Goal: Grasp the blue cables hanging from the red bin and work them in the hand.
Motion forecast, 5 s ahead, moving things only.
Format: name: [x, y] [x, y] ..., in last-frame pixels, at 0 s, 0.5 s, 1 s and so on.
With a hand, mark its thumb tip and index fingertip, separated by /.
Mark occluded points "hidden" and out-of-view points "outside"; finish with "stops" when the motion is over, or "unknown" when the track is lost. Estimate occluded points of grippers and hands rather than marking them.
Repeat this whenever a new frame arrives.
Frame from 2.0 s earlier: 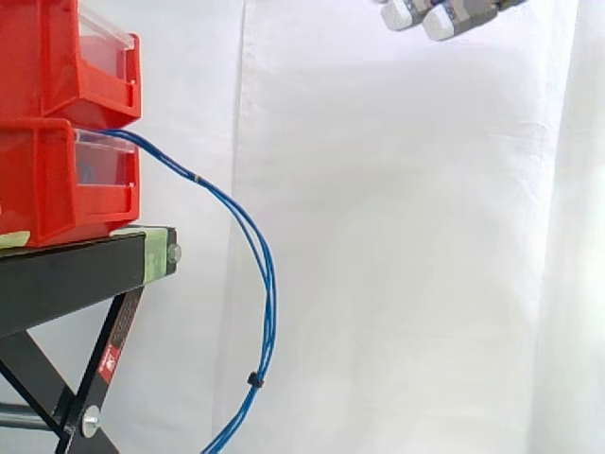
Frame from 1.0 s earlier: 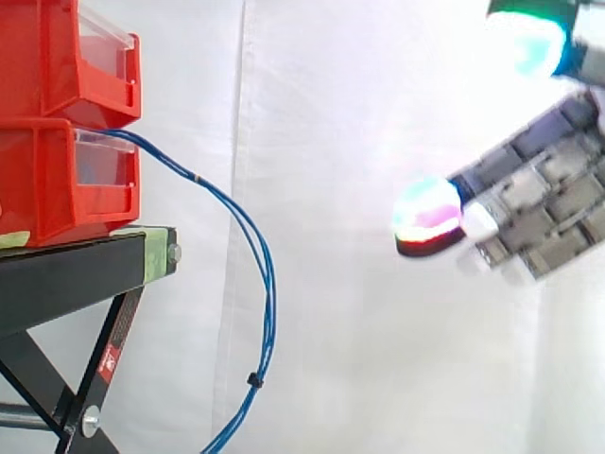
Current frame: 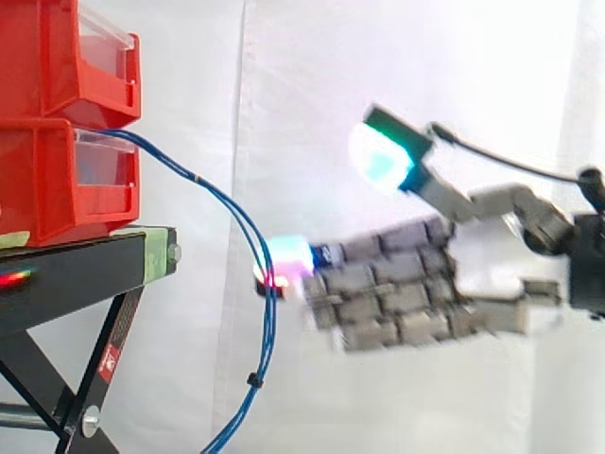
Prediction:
blue cable bundle: [236, 279] [236, 279] [237, 281] [238, 285] [256, 289] [302, 275] [316, 261] [311, 257] [317, 256] [320, 251] [316, 238]
five-fingered robot hand: [361, 154]/[264, 263] [263, 98]/[163, 205] [251, 142]/[157, 256] [251, 206]/[150, 324] [251, 229]/[133, 362] [272, 156]/[161, 290] [272, 111]/[180, 235] [252, 84]/[175, 202] [250, 91]/[186, 188] [251, 106]/[200, 182] [246, 86]/[202, 155]

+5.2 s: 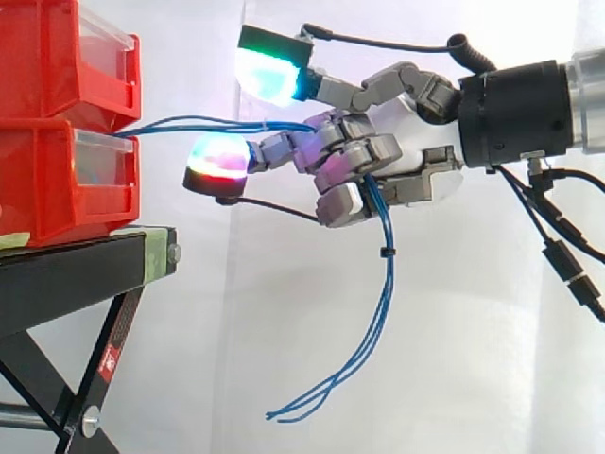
blue cable bundle: [314, 234] [311, 223] [312, 226] [315, 230] [316, 229] [318, 226] [317, 214] [317, 208] [309, 213] stops
five-fingered robot hand: [244, 78]/[203, 144] [237, 89]/[213, 122] [240, 90]/[220, 124] [244, 97]/[228, 131] [247, 98]/[237, 128] [248, 101]/[241, 126] [247, 83]/[242, 113] [244, 81]/[241, 108] [247, 101]/[237, 115] [251, 89]/[245, 115] [252, 72]/[254, 110]

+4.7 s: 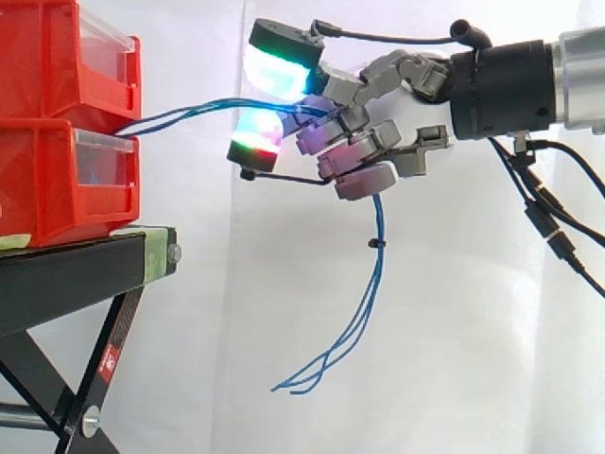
blue cable bundle: [307, 215] [307, 213] [306, 210] [305, 207] [303, 204] [302, 204] [304, 200] [304, 194] [303, 192] stops
five-fingered robot hand: [252, 74]/[251, 113] [252, 71]/[255, 109] [251, 69]/[259, 106] [249, 73]/[259, 105] [246, 79]/[258, 105] [251, 101]/[254, 109] [251, 81]/[264, 103] [249, 64]/[264, 96] [249, 60]/[264, 93] [246, 64]/[260, 92] [246, 72]/[257, 92]

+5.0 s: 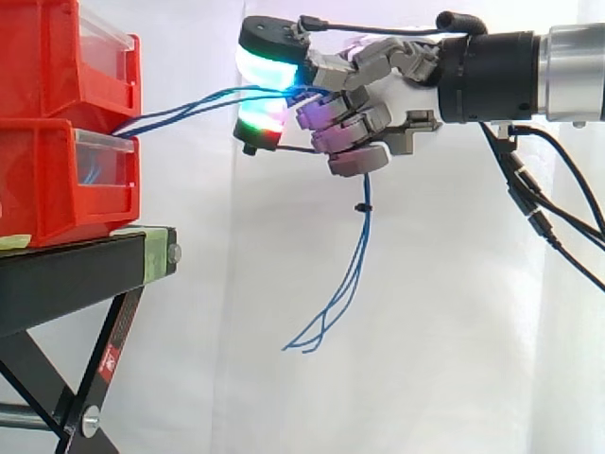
blue cable bundle: [301, 189] [299, 194] [298, 198] [301, 201] [300, 198] [296, 199] [300, 201] [310, 219] [309, 215] [306, 213] [303, 212]
five-fingered robot hand: [246, 72]/[257, 92] [247, 91]/[253, 100] [245, 102]/[249, 105] [246, 110]/[242, 110] [249, 113]/[237, 110] [255, 132]/[232, 110] [251, 117]/[236, 113] [264, 144]/[250, 145] [260, 117]/[253, 136] [257, 122]/[250, 135] [254, 126]/[246, 134]

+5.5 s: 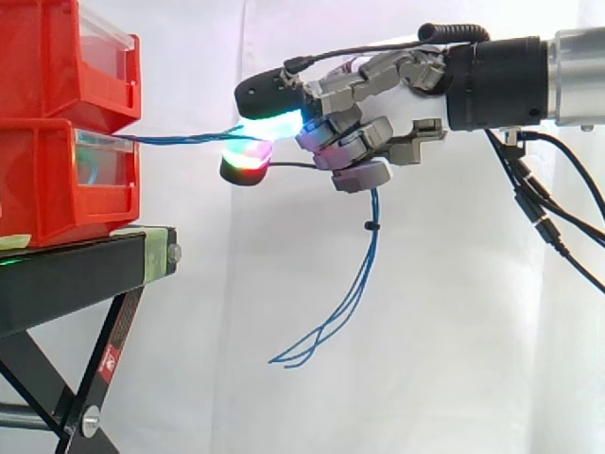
blue cable bundle: [300, 210] [296, 211] [297, 215] [306, 222] [315, 229] [309, 205] [319, 186] [331, 177] [339, 171] [338, 166] [338, 166]
five-fingered robot hand: [251, 131]/[243, 133] [257, 138]/[238, 131] [263, 144]/[236, 130] [272, 148]/[239, 130] [280, 151]/[243, 130] [275, 121]/[236, 100] [287, 101]/[245, 75] [292, 63]/[252, 65] [293, 25]/[259, 57] [295, 11]/[271, 44] [293, 11]/[277, 45]

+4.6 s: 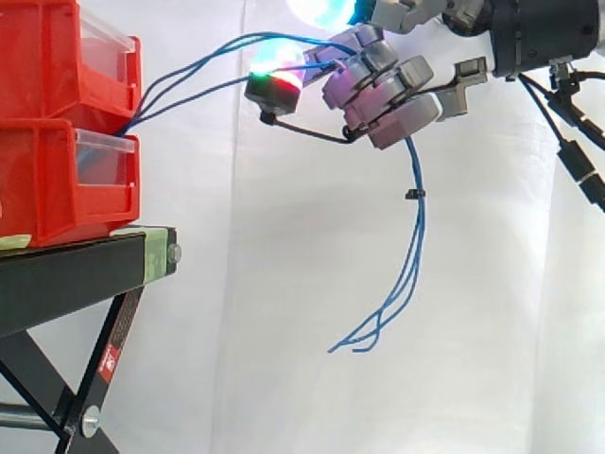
blue cable bundle: [337, 166] [338, 166] [336, 167] [331, 171] [326, 177] [323, 176] [323, 165] [322, 162] [323, 139] [324, 116] [335, 101]
five-fingered robot hand: [295, 8]/[273, 42] [292, 12]/[278, 46] [286, 30]/[285, 58] [288, 56]/[279, 69] [290, 93]/[273, 85] [296, 99]/[265, 84] [293, 90]/[255, 64] [293, 83]/[252, 58] [293, 54]/[253, 35] [293, 24]/[253, 12] [302, 5]/[262, 0]

